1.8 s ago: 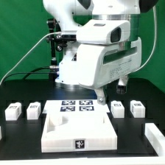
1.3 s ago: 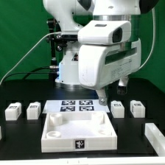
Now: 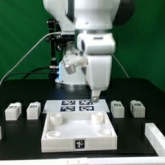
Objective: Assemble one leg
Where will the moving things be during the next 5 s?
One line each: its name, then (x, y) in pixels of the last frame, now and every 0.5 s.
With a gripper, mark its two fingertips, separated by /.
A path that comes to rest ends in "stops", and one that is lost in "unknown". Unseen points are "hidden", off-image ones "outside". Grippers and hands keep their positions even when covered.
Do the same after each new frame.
white square tabletop: (79, 132) (79, 131) (80, 131) (80, 130) (93, 135) (107, 139) (118, 142) stops
gripper: (94, 101)/(89, 93) (79, 120)/(77, 109) (79, 118)/(77, 111) (78, 115)/(78, 114) (79, 116)/(79, 115) (98, 125)/(98, 124) (115, 127)/(114, 126) (115, 128)/(113, 124) (116, 132)/(112, 121) (115, 132)/(112, 121) (122, 114)/(122, 104)

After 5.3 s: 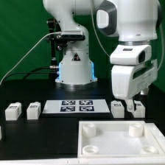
white table leg with tags: (138, 109) (138, 109) (138, 109) (138, 109) (138, 109) (138, 109) (138, 109) (138, 109) (141, 109) (141, 109) (139, 97)
gripper: (133, 110)/(143, 102) (136, 108)/(157, 102) (138, 107)/(161, 103) (131, 107)/(153, 104) (133, 102)/(154, 100) (134, 104)/(155, 102) (132, 105)/(152, 103) (131, 108)/(151, 106) (137, 107)/(146, 107) (137, 107)/(146, 107) (135, 96)/(145, 95)

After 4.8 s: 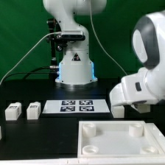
white table leg with tags: (141, 104) (136, 86) (140, 80) (139, 83) (147, 96) (149, 100) (147, 112) (150, 122) (152, 130) (152, 132) (152, 132)
gripper: (135, 105)/(145, 103) (131, 86)/(142, 84) (133, 78)/(144, 77) (131, 82)/(143, 80) (137, 94)/(151, 92) (141, 96)/(155, 94) (138, 110)/(152, 108) (140, 119)/(155, 116) (143, 127)/(156, 125) (143, 130)/(157, 128) (138, 133)/(161, 129)

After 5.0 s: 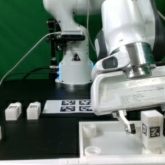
gripper: (138, 133)/(161, 129) (134, 133)/(164, 128) (132, 115)/(164, 110) (137, 112)/outside (141, 123)/outside (146, 125)/outside (150, 122)/outside (148, 124)/(164, 126) (150, 123)/(160, 128) (145, 122)/outside (138, 124)/outside

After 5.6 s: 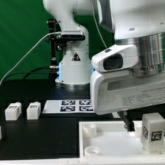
gripper: (134, 131)/outside (143, 128)/(159, 127) (142, 125)/(157, 128) (146, 124)/(153, 128) (140, 124)/outside (138, 126)/outside (141, 127)/outside (145, 126)/(161, 127) (153, 126)/(160, 132) (152, 124)/outside (139, 127)/outside

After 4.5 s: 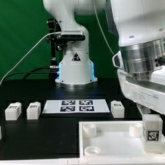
gripper: (152, 124)/outside (139, 127)/outside (134, 129)/outside (143, 128)/(159, 129) (146, 126)/(158, 131) (153, 125)/(159, 131) (136, 126)/outside (131, 130)/outside (141, 129)/(158, 130) (143, 128)/(156, 132) (148, 127)/(150, 134)

